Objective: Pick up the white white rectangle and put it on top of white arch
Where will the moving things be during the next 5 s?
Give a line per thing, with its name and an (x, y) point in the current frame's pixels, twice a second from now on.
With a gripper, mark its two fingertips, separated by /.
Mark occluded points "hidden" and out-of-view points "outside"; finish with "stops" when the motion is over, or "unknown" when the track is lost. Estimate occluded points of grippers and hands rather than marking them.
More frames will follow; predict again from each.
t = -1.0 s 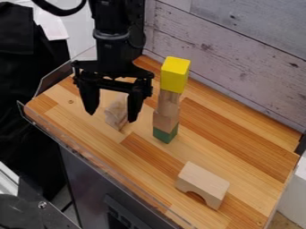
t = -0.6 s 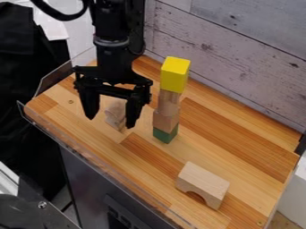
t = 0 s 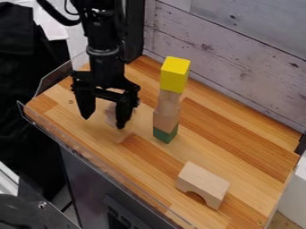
pale wooden rectangular block: (120, 111) (119, 111) (119, 111) (112, 104) (101, 91) (112, 76) (164, 69) (209, 80) (221, 99) (219, 120) (219, 149)
black robot gripper: (86, 118)/(120, 128) (91, 119)/(121, 128) (96, 120)/(122, 128) (92, 115)/(119, 120) (83, 106)/(113, 108) (91, 92)/(129, 93) (142, 86)/(185, 88) (188, 99)/(229, 95) (221, 122)/(249, 106) (222, 147)/(243, 126) (220, 176)/(241, 155)

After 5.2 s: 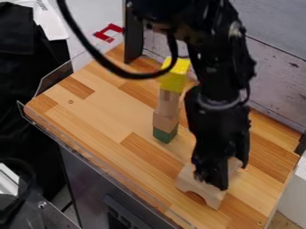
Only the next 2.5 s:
pale wooden rectangular block: (219, 161) (216, 172) (211, 171) (208, 170) stops
black robot gripper: (219, 188)/(241, 168) (220, 199)/(240, 178) (214, 198)/(234, 174) (213, 197)/(234, 169) (205, 181)/(230, 152) (170, 123)/(211, 106)

